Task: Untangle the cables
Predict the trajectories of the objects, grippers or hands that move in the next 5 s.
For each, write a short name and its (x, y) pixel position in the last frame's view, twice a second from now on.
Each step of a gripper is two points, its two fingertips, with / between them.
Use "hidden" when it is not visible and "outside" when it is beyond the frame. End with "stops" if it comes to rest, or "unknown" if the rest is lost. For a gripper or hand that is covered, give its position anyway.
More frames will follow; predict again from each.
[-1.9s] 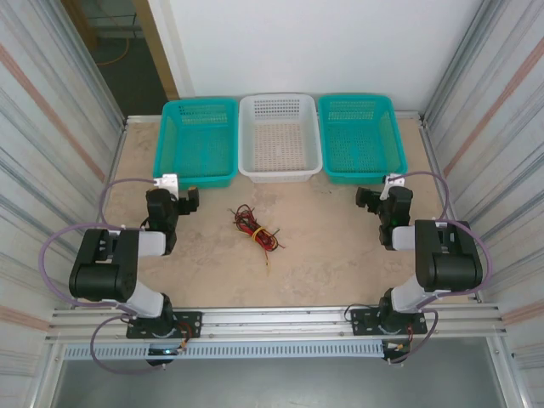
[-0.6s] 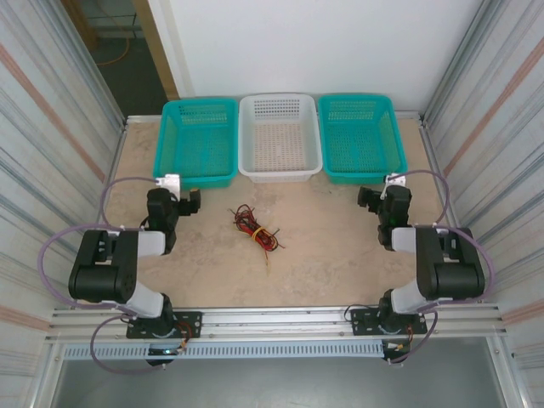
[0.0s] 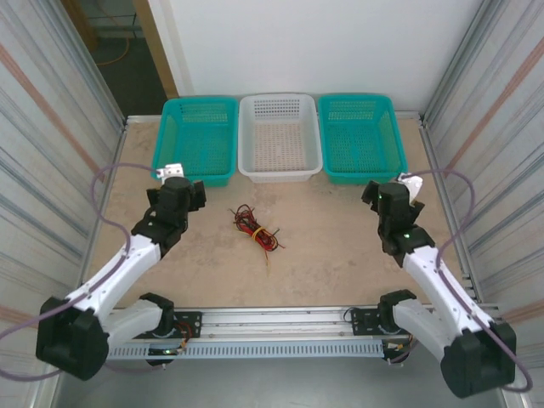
red cable bundle: (256, 230) (256, 230) (256, 230) (256, 230) (255, 230) (249, 220) (239, 194) (232, 199) (227, 200) stops
yellow cable: (261, 236) (261, 236) (261, 236) (261, 236) (260, 236) (256, 227) (247, 201) (240, 207) (235, 208) (232, 207) (230, 207)
black cable: (256, 227) (256, 227) (256, 227) (256, 227) (255, 226) (250, 217) (238, 190) (230, 194) (226, 195) stops
black cable: (253, 225) (253, 225) (253, 225) (253, 225) (253, 225) (248, 216) (236, 189) (229, 193) (224, 194) stops
robot's left gripper: (163, 188)/(194, 184) (179, 215)/(208, 209) (189, 216)/(215, 211) (198, 220)/(223, 214) (201, 223)/(224, 216) (201, 226)/(223, 216) (223, 210)/(235, 205) (222, 199)/(230, 198) (227, 198)/(231, 195) stops
robot's right gripper: (377, 185)/(408, 199) (309, 223)/(339, 222) (278, 243)/(300, 239) (272, 237)/(290, 236) (261, 241)/(275, 240) (263, 237)/(264, 237) (252, 205)/(253, 204) (246, 213)/(247, 213) (242, 215)/(242, 214) (239, 215)/(239, 215) (250, 197)/(268, 190)

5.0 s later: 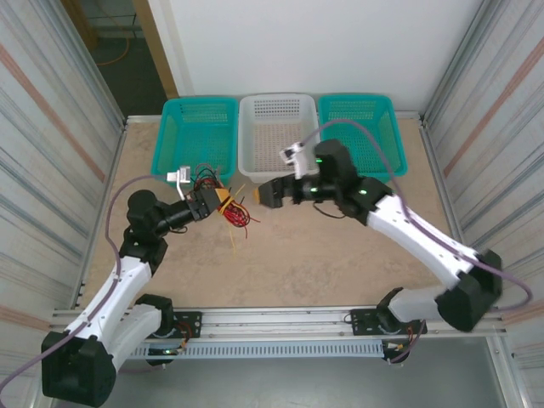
red cable bundle: (224, 197) (228, 191) (232, 184) (232, 176) (218, 151) (200, 146) (195, 151) (217, 155) (233, 156) (220, 142) (203, 133)
yellow cable: (230, 207) (234, 201) (238, 194) (239, 187) (233, 164) (220, 162) (221, 165) (237, 165) (249, 166) (236, 163) (222, 157)
black cable: (224, 193) (227, 187) (232, 179) (231, 172) (215, 147) (197, 143) (193, 148) (215, 152) (230, 153) (217, 139) (201, 131)
black cable: (221, 192) (225, 186) (230, 179) (229, 171) (214, 147) (196, 143) (191, 148) (213, 151) (229, 152) (216, 139) (199, 130)
robot's left gripper: (227, 195)/(228, 194) (232, 185)/(233, 184) (240, 181)/(240, 181) (243, 175)/(243, 175) (219, 138)/(218, 136) (197, 140)/(197, 138) (193, 147)/(194, 145) (222, 155)/(222, 155) (238, 151)/(239, 151) (225, 135)/(225, 135) (201, 119)/(202, 118)
robot's right gripper: (255, 194)/(273, 187) (256, 173)/(262, 173) (249, 172)/(251, 172) (254, 168)/(254, 168) (246, 163)/(246, 163) (244, 183)/(244, 184) (263, 164)/(263, 164) (286, 130)/(286, 130) (286, 135)/(286, 135) (246, 192)/(247, 192) (238, 201)/(238, 201)

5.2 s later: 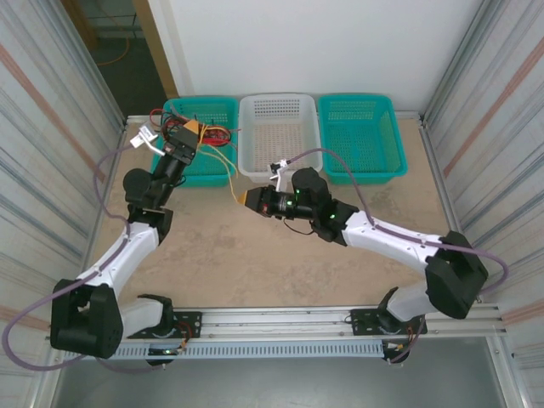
red cable bundle: (196, 132) (198, 150) (208, 158) (220, 162) (213, 149) (205, 137) (190, 135) (189, 149) (221, 178) (251, 205) (262, 208)
yellow cable: (217, 155) (223, 161) (236, 163) (248, 157) (238, 158) (228, 159) (232, 158) (253, 160) (283, 170) (311, 180) (306, 189)
black cable: (195, 129) (196, 147) (206, 155) (218, 158) (211, 147) (204, 135) (189, 133) (188, 146) (220, 174) (250, 201) (267, 204)
black cable: (193, 129) (194, 147) (204, 154) (216, 157) (209, 146) (203, 134) (187, 132) (187, 146) (218, 174) (248, 201) (265, 207)
robot's left gripper: (195, 124)/(196, 123) (199, 144)/(200, 143) (208, 153)/(209, 152) (232, 158)/(232, 158) (244, 156)/(244, 157) (222, 127)/(222, 127) (180, 121)/(183, 120) (165, 136)/(167, 134) (186, 156)/(188, 155) (251, 199)/(257, 197) (244, 208)/(267, 203)
robot's right gripper: (240, 198)/(241, 199) (262, 170)/(263, 170) (288, 139)/(288, 139) (301, 95)/(301, 95) (288, 108)/(288, 108) (254, 169)/(254, 169) (275, 198)/(275, 198) (355, 164)/(355, 164) (395, 146)/(395, 146) (392, 149)/(393, 150) (382, 146)/(382, 146)

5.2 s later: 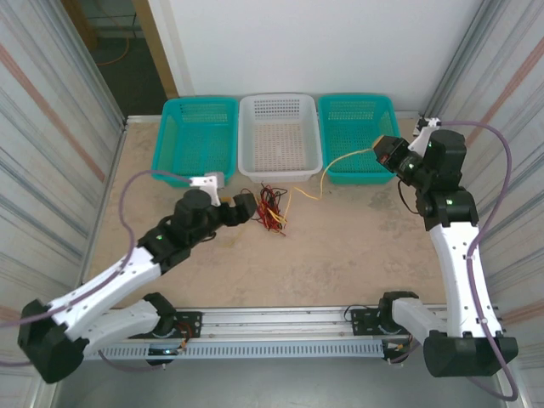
yellow cable: (304, 192) (295, 200) (285, 206) (274, 198) (245, 173) (216, 148) (199, 139) (194, 146) stops
robot's left gripper: (232, 199)/(254, 197) (239, 177)/(250, 185) (271, 202)/(276, 213) (272, 184)/(282, 196) (284, 177)/(285, 177) (238, 138)/(239, 138) (192, 105)/(193, 105) (180, 114)/(201, 107) (192, 137)/(208, 133) (230, 224)/(236, 223) (225, 221)/(231, 220)
robot's right gripper: (377, 141)/(377, 142) (339, 143)/(340, 144) (324, 142)/(324, 142) (314, 139)/(315, 139) (309, 137)/(310, 137) (317, 139)/(334, 142) (324, 163)/(337, 166) (318, 169)/(330, 172) (296, 192)/(310, 193) (288, 215)/(299, 214) (279, 214)/(283, 213)

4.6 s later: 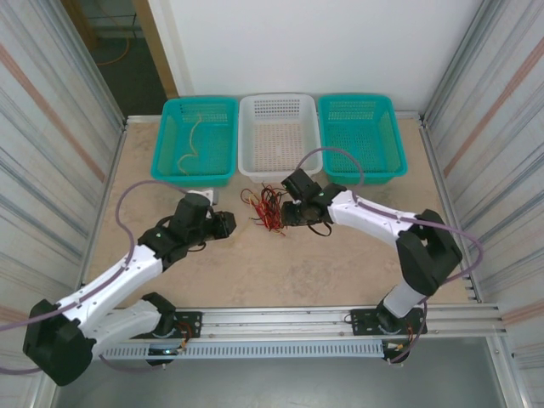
red cable bundle: (267, 209) (267, 210) (270, 219) (273, 220) (273, 220) (273, 220) (274, 220) (276, 221) (277, 222) stops
black cable: (274, 205) (274, 207) (279, 215) (288, 218) (288, 218) (288, 218) (289, 219) (294, 207) (306, 177) (317, 147) (333, 124)
black cable: (272, 209) (272, 210) (275, 216) (277, 216) (277, 216) (277, 216) (278, 216) (280, 217) (284, 218) (288, 220) (290, 221)
robot's left gripper: (228, 221)/(234, 220) (225, 221)/(231, 220) (237, 220)/(246, 219) (238, 219)/(248, 218) (243, 224)/(259, 224) (248, 221)/(266, 222) (251, 223)/(270, 225) (257, 218)/(278, 221) (264, 222)/(281, 224) (265, 232)/(274, 233) (262, 237)/(272, 237)
robot's right gripper: (286, 217)/(297, 216) (281, 215)/(281, 215) (282, 213)/(283, 213) (291, 209)/(304, 208) (299, 222)/(302, 222) (289, 213)/(299, 212) (301, 222)/(309, 222) (291, 227)/(291, 227) (298, 196)/(298, 195) (327, 155)/(328, 154) (378, 90)/(379, 90)

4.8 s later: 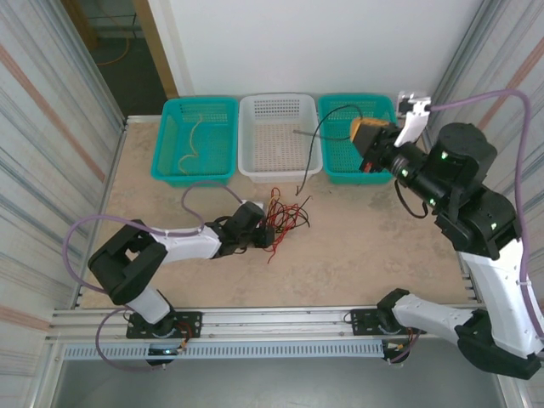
black cable: (323, 133) (348, 110) (358, 131) (358, 148) stops
robot's left gripper: (263, 234)/(272, 235) (260, 229)/(276, 231) (256, 207)/(274, 212) (262, 212)/(277, 216) (273, 215)/(279, 216) (279, 210)/(286, 212) (281, 211)/(288, 213) (285, 215)/(285, 216) (289, 205)/(289, 205) (283, 188)/(283, 188) (277, 179)/(278, 179)
robot's right gripper: (356, 122)/(357, 122) (383, 67)/(384, 67) (367, 103)/(379, 108) (339, 152)/(354, 156) (299, 207)/(311, 208) (299, 205)/(308, 207) (298, 205)/(309, 207) (299, 209)/(310, 210) (294, 209)/(308, 210) (299, 218)/(312, 219) (299, 205)/(317, 202)

